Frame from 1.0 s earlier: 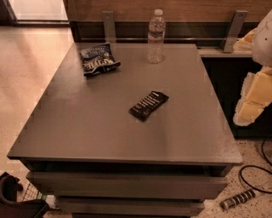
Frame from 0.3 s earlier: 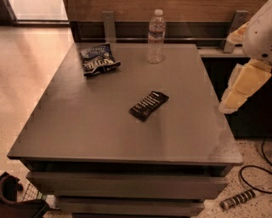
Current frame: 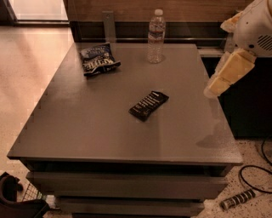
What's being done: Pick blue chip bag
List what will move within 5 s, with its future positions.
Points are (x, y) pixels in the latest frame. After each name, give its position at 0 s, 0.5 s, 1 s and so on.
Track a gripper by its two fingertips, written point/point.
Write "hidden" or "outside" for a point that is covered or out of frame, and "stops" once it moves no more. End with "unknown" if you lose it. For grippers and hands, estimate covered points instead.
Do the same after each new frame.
robot gripper with yellow fingers: (207, 95)/(221, 26) (187, 85)/(210, 22) (168, 75)/(200, 14) (162, 70)/(193, 10) (151, 58)/(181, 2) (128, 47)/(158, 0) (107, 46)/(136, 9) (103, 49)/(131, 16) (98, 54)/(125, 24) (95, 63)/(119, 36) (89, 69)/(112, 44)

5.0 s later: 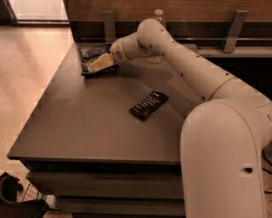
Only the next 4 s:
blue chip bag: (98, 60) (95, 58) (90, 57) (89, 57) (89, 56) (89, 56) (91, 54) (93, 48) (96, 40)
robot gripper with yellow fingers: (89, 69)/(112, 44) (85, 68)/(104, 49) (83, 66)/(95, 52) (83, 65)/(92, 55) (83, 63)/(89, 57) (83, 63)/(89, 57) (86, 59)/(91, 54) (89, 53)/(94, 48) (92, 45)/(97, 40)

